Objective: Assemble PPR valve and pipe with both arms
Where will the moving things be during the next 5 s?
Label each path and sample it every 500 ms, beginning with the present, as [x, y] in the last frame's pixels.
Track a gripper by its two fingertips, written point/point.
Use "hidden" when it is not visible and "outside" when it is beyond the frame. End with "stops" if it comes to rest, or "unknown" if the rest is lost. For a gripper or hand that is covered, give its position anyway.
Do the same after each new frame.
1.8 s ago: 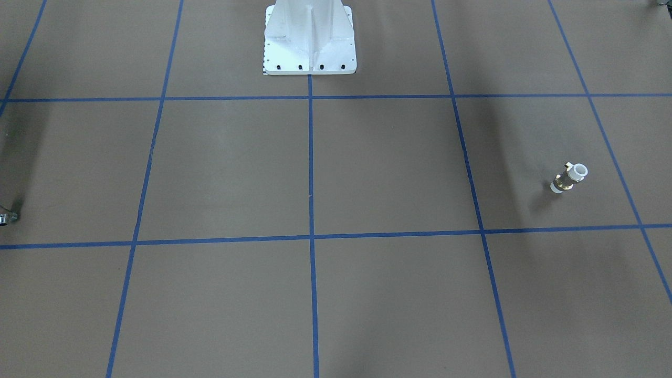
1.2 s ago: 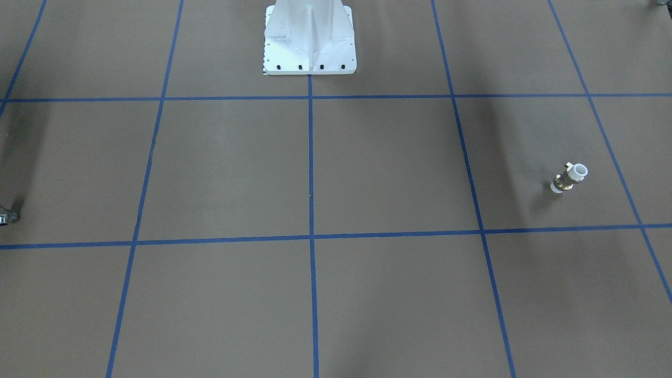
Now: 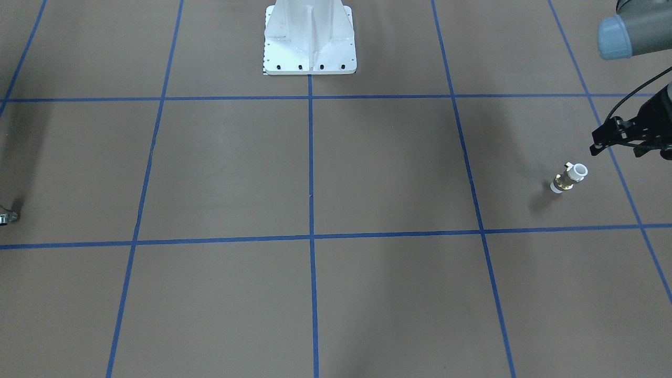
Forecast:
white and brass PPR valve: [568, 178] [568, 178] [568, 178] [568, 178] [568, 178] [568, 178] [568, 178] [568, 178] [567, 178] [564, 177] [528, 178]
robot's left gripper: [635, 155]/[594, 153] [623, 172]/[585, 169] [609, 174]/[572, 172] [591, 172]/[555, 169] [589, 172]/[552, 168] [589, 174]/[553, 171] [587, 175]/[553, 172] [583, 176]/[555, 173] [576, 176]/[558, 174] [574, 175]/[557, 173] [554, 174]/[536, 173]

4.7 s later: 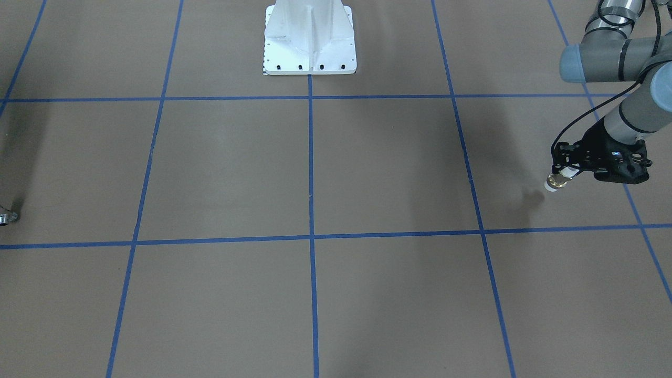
white and brass PPR valve: [563, 176] [506, 179] [421, 186] [332, 194] [321, 194] [316, 194] stops
robot's left gripper: [571, 174]/[554, 172] [524, 175]/[504, 174] [398, 177]/[378, 179] [339, 186]/[319, 187] [326, 191]/[307, 192] [323, 187]/[304, 188] [323, 190]/[305, 191] [323, 187]/[302, 188] [332, 187]/[294, 188] [350, 190]/[311, 191] [389, 191]/[351, 193]

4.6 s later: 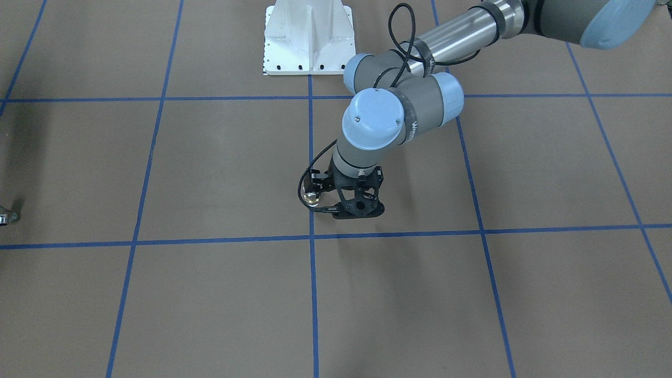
robot's left gripper: [356, 191]/[317, 192] [392, 191]/[354, 193] [401, 189]/[363, 191] stops
robot's right gripper: outside outside [3, 201]/outside [24, 210]/outside [26, 209]/outside [23, 205]/outside [20, 204]/outside [20, 206]/outside [16, 208]/outside stops

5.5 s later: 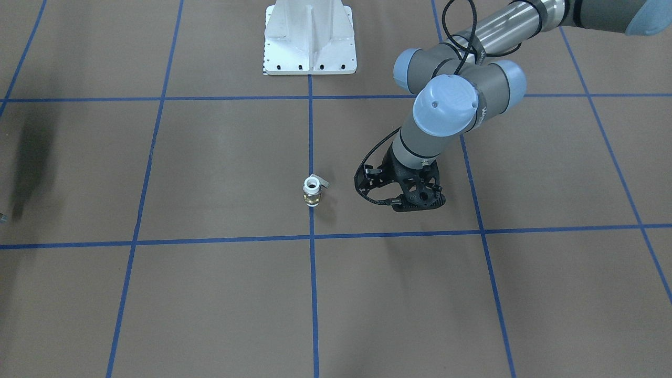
robot's left gripper: [403, 189]/[365, 191] [428, 187]/[390, 187] [505, 193]/[466, 187] [543, 189]/[504, 183] [552, 191]/[513, 186] stops
robot's right gripper: outside outside [114, 219]/[98, 220] [273, 185]/[258, 184] [322, 174]/[308, 173] stops

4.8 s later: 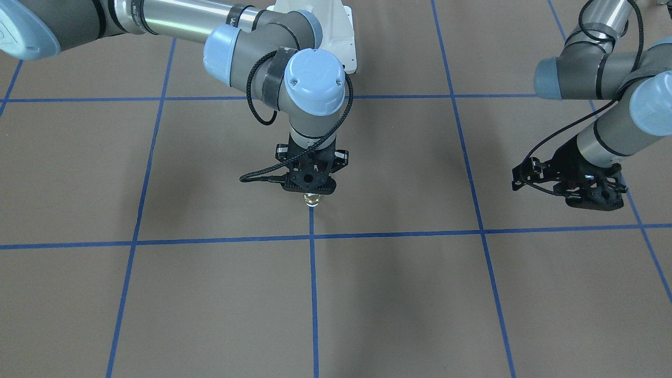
robot's left gripper: [552, 192]/[514, 187] [552, 192]/[514, 187] [552, 193]/[514, 188] [553, 193]/[514, 188] [553, 193]/[515, 188] [553, 194]/[515, 189] [553, 194]/[514, 190] [564, 197]/[525, 191] [644, 202]/[601, 191] outside outside
robot's right gripper: [321, 176]/[307, 175] [320, 178]/[307, 177] [320, 180]/[307, 179] [322, 181]/[309, 180] [322, 181]/[308, 180] [322, 182]/[305, 180] [328, 181]/[299, 179] [328, 180]/[283, 177] [159, 201]/[105, 204] outside outside

